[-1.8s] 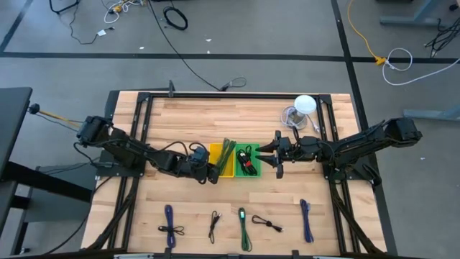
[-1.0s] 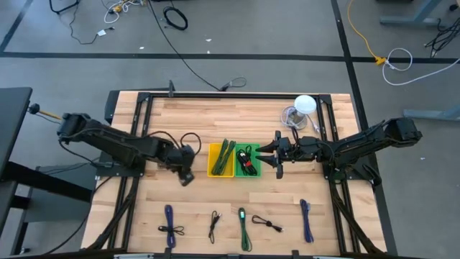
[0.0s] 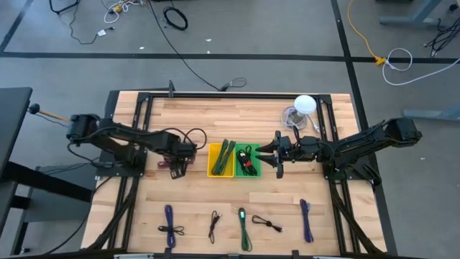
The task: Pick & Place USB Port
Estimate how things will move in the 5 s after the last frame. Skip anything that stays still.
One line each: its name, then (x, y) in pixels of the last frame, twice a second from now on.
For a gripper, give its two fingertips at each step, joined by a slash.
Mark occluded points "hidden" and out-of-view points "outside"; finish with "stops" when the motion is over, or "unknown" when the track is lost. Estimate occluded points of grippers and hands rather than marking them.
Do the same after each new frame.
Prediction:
maroon cable bundle: (176, 163) (176, 163) (179, 165) (198, 160) (214, 155) (221, 154) stops
robot's left gripper: (177, 159)/(178, 164) (179, 160)/(180, 165) (183, 164)/(183, 165) (198, 158)/(198, 158) (225, 149)/(225, 150) (223, 150)/(223, 151) (219, 150)/(221, 151) (219, 148)/(223, 151) (199, 171)/(201, 173) (175, 217)/(177, 219) (172, 230)/(173, 233)

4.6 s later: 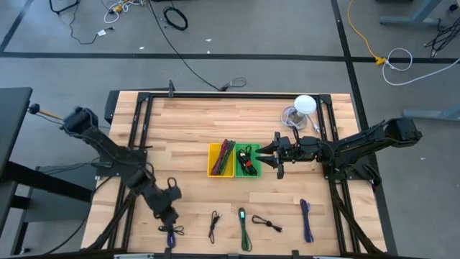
black looped cable: (171, 229) (171, 229) (171, 229) (171, 229) (171, 229) (172, 229) (172, 229) (177, 230) (183, 222) (197, 210) (229, 184)
blue cable bundle: (170, 226) hidden hidden hidden hidden hidden hidden hidden (200, 235) stops
robot's left gripper: (173, 221)/(175, 224) (174, 232)/(175, 235) (172, 233)/(173, 237) (173, 233)/(174, 236) (176, 233)/(177, 236) (173, 223)/(173, 226) (177, 225)/(176, 229) (180, 228)/(180, 228) (195, 222)/(195, 222) (196, 214)/(196, 214) (237, 183)/(237, 183)

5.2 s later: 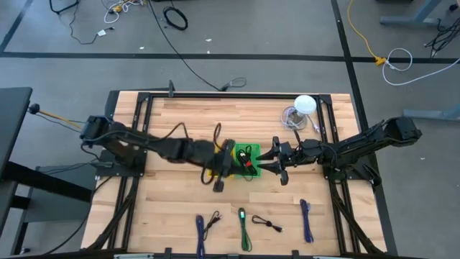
black looped cable: (245, 169) (249, 159) (251, 153) (251, 153) (251, 153) (250, 155) (251, 160) (252, 164) (253, 165) (256, 167) (257, 169)
robot's left gripper: (246, 172)/(246, 172) (254, 158)/(254, 158) (256, 153)/(256, 153) (256, 153)/(256, 153) (256, 152)/(256, 154) (254, 142)/(254, 144) (241, 126)/(241, 128) (241, 126)/(241, 129) (241, 127)/(241, 129) (241, 127)/(241, 129) (241, 135)/(241, 137)
robot's right gripper: (257, 165)/(256, 159) (257, 159)/(256, 152) (256, 159)/(256, 152) (248, 159)/(247, 152) (243, 155)/(243, 154) (244, 158)/(244, 157) (249, 163)/(249, 162) (245, 168)/(245, 167) (245, 170)/(245, 168) (244, 165)/(245, 157) (249, 163)/(248, 156)

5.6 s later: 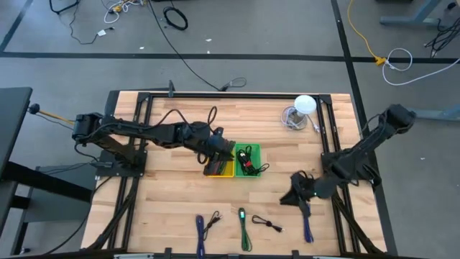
blue cable bundle: (306, 221) (306, 221) (306, 221) (306, 221) (305, 221) (303, 224) (298, 216) (293, 202) (281, 187) (264, 172) (248, 156)
robot's left gripper: (233, 157)/(233, 160) (233, 164)/(232, 167) (233, 164)/(232, 166) (233, 164)/(232, 166) (233, 164)/(232, 166) (233, 164)/(232, 166) (232, 164)/(232, 166) (232, 164)/(232, 166) (241, 158)/(240, 161) (243, 144)/(243, 146) (245, 143)/(244, 149)
robot's right gripper: (280, 204)/(280, 201) (297, 218)/(297, 218) (310, 220)/(310, 220) (308, 224)/(309, 222) (304, 224)/(308, 219) (299, 226)/(303, 222) (302, 222)/(303, 221) (304, 206)/(304, 206) (276, 175)/(276, 175) (256, 159)/(256, 159) (247, 150)/(247, 150)

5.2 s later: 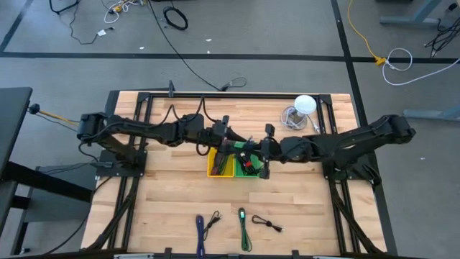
blue cable bundle: (241, 150) (236, 147) (235, 148) (233, 149) (229, 147) (225, 148) (226, 154) (226, 156) stops
robot's left gripper: (247, 142)/(245, 150) (247, 140)/(247, 144) (246, 140)/(246, 143) (247, 138)/(247, 138) (241, 138)/(241, 138) (231, 142)/(232, 143) (232, 150)/(233, 150) (232, 152)/(232, 153) (230, 150)/(232, 152) (221, 158)/(222, 161) (192, 193)/(194, 195)
robot's right gripper: (243, 148)/(243, 148) (241, 147)/(241, 146) (242, 153)/(242, 153) (246, 162)/(246, 159) (249, 160)/(250, 153) (251, 157)/(251, 151) (251, 157)/(251, 151) (251, 157)/(251, 151) (251, 157)/(251, 151) (254, 157)/(255, 152) (254, 153)/(255, 148)

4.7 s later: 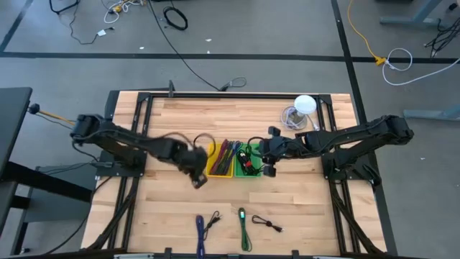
blue cable bundle: (201, 236) (201, 236) (201, 236) (201, 236) (198, 236) (193, 215) (199, 172) (216, 150) (221, 153) (226, 155) (229, 157)
robot's left gripper: (200, 172)/(202, 175) (189, 201)/(191, 203) (194, 216)/(197, 218) (196, 222)/(201, 225) (201, 225)/(201, 225) (193, 206)/(193, 206) (199, 156)/(199, 156) (219, 136)/(219, 136) (233, 143)/(233, 143) (229, 144)/(230, 145) (230, 146)/(231, 149)

